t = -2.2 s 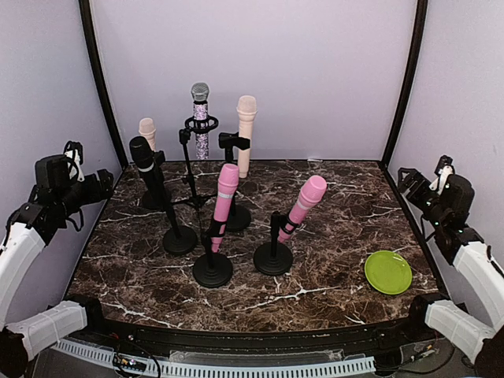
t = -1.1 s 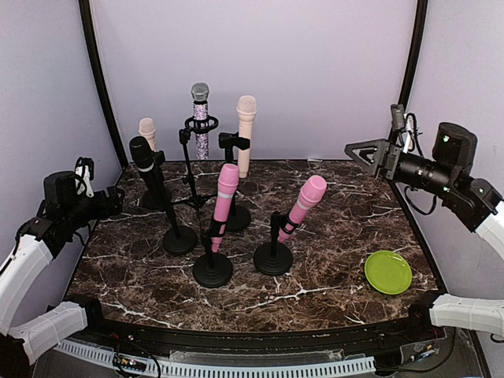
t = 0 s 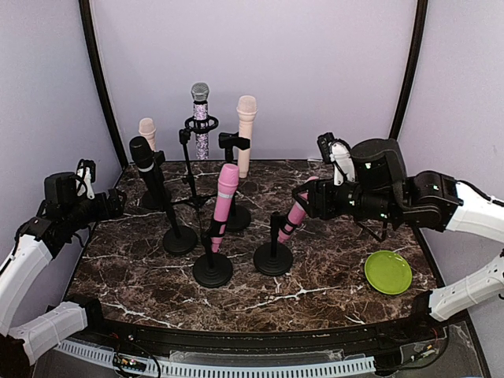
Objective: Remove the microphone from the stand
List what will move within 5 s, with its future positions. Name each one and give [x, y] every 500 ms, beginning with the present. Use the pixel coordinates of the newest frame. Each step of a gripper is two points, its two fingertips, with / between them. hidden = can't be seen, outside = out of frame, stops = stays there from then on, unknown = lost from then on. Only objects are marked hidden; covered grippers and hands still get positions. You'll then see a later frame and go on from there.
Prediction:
pink microphone: [301, 207] [302, 208] [306, 214] [303, 223] [298, 227] [294, 230] [290, 232] [286, 235] [285, 238] [283, 237] [280, 236]
black microphone stand: [275, 248] [275, 249] [277, 258] [273, 270] [268, 277] [264, 280] [261, 283] [258, 287] [258, 292] stops
robot's left gripper: [100, 200]/[126, 196] [117, 192]/[136, 190] [127, 211]/[136, 210] [144, 222]/[150, 224] [162, 223]/[168, 232] [190, 231]/[197, 246] [229, 245]/[239, 268] [248, 246]/[262, 269] [255, 251]/[264, 268] [260, 255]/[266, 264] [259, 255]/[266, 266]
robot's right gripper: [293, 193]/[313, 189] [298, 194]/[313, 190] [308, 199]/[321, 193] [299, 211]/[310, 203] [296, 213]/[306, 205] [296, 211]/[306, 203] [293, 216]/[303, 207] [283, 221]/[290, 211] [282, 224]/[290, 214] [276, 220]/[284, 212] [275, 218]/[284, 211]

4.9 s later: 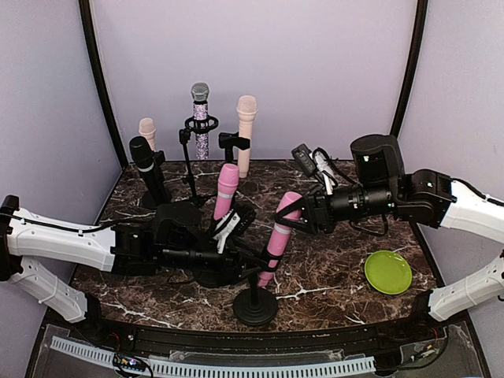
pink microphone: [280, 236] [280, 237] [281, 239] [283, 239] [287, 232] [284, 227] [281, 225] [279, 225] stops
black microphone stand: [257, 294] [255, 296] [254, 298] [255, 299] [257, 287] [257, 280] stops
robot's left gripper: [259, 255]/[266, 266] [257, 255]/[265, 267] [253, 257]/[262, 269] [254, 261]/[258, 268] [258, 254]/[264, 260] stops
robot's right gripper: [275, 219]/[284, 211] [276, 218]/[285, 212] [277, 218]/[286, 212] [279, 216]/[291, 209] [290, 179]/[311, 180] [275, 195]/[299, 193] [272, 208]/[287, 205] [271, 212]/[285, 207] [269, 214]/[281, 206] [264, 206]/[278, 201] [266, 209]/[280, 203]

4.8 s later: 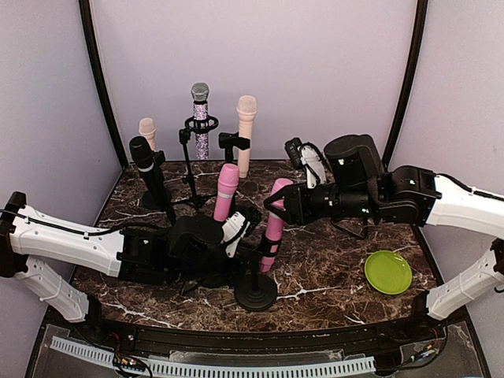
pink microphone: [275, 223] [280, 228] [281, 229] [286, 228] [288, 228] [290, 229] stops
black microphone stand: [257, 279] [260, 283] [260, 283] [262, 283] [263, 284] [264, 285] [265, 286] [267, 286] stops
robot's left gripper: [255, 250]/[261, 256] [259, 257]/[264, 264] [260, 257]/[265, 264] [264, 255]/[270, 262] [266, 258]/[271, 264] [266, 259]/[272, 266] [267, 257]/[273, 264] [268, 258]/[274, 265] stops
robot's right gripper: [265, 205]/[279, 201] [270, 215]/[282, 208] [272, 213]/[285, 207] [280, 207]/[294, 205] [283, 214]/[296, 209] [286, 216]/[297, 211] [285, 209]/[299, 206] [285, 212]/[298, 207] [285, 218]/[296, 210] [285, 211]/[298, 205] [286, 208]/[300, 204]

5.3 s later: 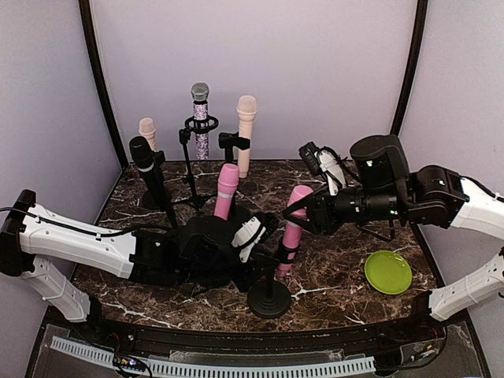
pink microphone: [294, 228] [294, 228] [294, 226] [296, 226] [300, 229] [303, 230] [307, 227] [308, 225] [309, 224] stops
black microphone stand: [271, 286] [271, 286] [271, 284] [272, 285] [276, 288] [277, 289] [278, 288] [279, 288] [280, 287] stops
robot's left gripper: [271, 257]/[277, 264] [271, 257]/[277, 264] [272, 256]/[277, 262] [272, 254]/[278, 261] [275, 257]/[280, 264] [278, 258]/[283, 264] [280, 257]/[285, 264] stops
robot's right gripper: [284, 214]/[296, 207] [284, 215]/[296, 207] [284, 205]/[299, 201] [286, 203]/[301, 200] [294, 213]/[306, 206] [298, 205]/[312, 202] [302, 203]/[317, 201] [303, 202]/[318, 201] [304, 200]/[319, 199] stops

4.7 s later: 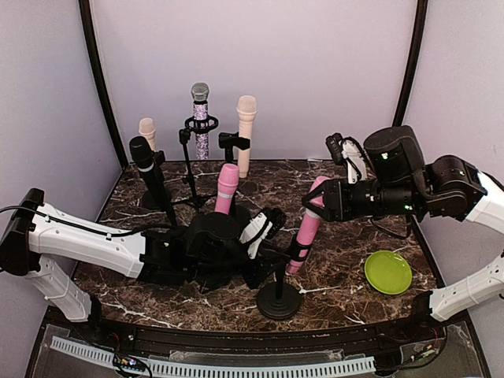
pink microphone: [310, 223] [311, 220] [313, 218] [316, 208] [322, 191] [335, 157] [342, 173] [350, 211] [354, 239] [344, 241] [341, 255]
robot's left gripper: [281, 255]/[286, 262] [282, 254]/[288, 261] [282, 254]/[288, 261] [283, 255]/[288, 261] [282, 257]/[287, 264] [282, 258]/[287, 265] [273, 257]/[287, 277] [263, 234]/[283, 257] [243, 232]/[264, 249] [228, 236]/[249, 252] [226, 236]/[247, 251]
robot's right gripper: [305, 198]/[320, 197] [307, 196]/[322, 194] [309, 193]/[324, 192] [311, 189]/[326, 188] [316, 172]/[331, 172] [338, 127]/[353, 131] [342, 146]/[358, 149] [346, 183]/[361, 184] [346, 213]/[360, 215] [334, 219]/[346, 220] [327, 235]/[340, 236]

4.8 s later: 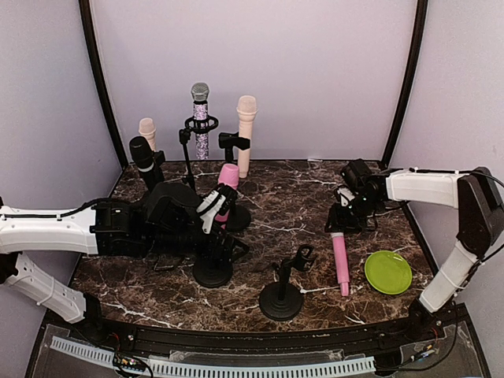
pink microphone: [340, 251] [343, 260] stops
pink microphone: [223, 205] [223, 205] [223, 205] [223, 205] [223, 205] [223, 205] [223, 205] [229, 205] [244, 216] [247, 229] [237, 239]
black microphone stand: [213, 259] [213, 259] [213, 259] [213, 259] [213, 259] [213, 259] [213, 259] [218, 258] [231, 268] [234, 281] [226, 291]
robot's left gripper: [227, 235]/[248, 249] [224, 238]/[245, 252] [222, 241]/[243, 255] [216, 242]/[238, 256] [213, 244]/[234, 256] [208, 243]/[229, 254] [203, 244]/[223, 254] [199, 246]/[219, 256] [200, 245]/[220, 255] [208, 244]/[224, 260] [202, 249]/[217, 266]
robot's right gripper: [327, 230]/[339, 231] [329, 238]/[344, 239] [330, 238]/[348, 239] [331, 206]/[356, 209] [304, 163]/[329, 168] [233, 176]/[260, 177] [212, 180]/[236, 178] [220, 183]/[234, 181] [249, 189]/[263, 186] [236, 202]/[251, 200] [227, 215]/[243, 211]

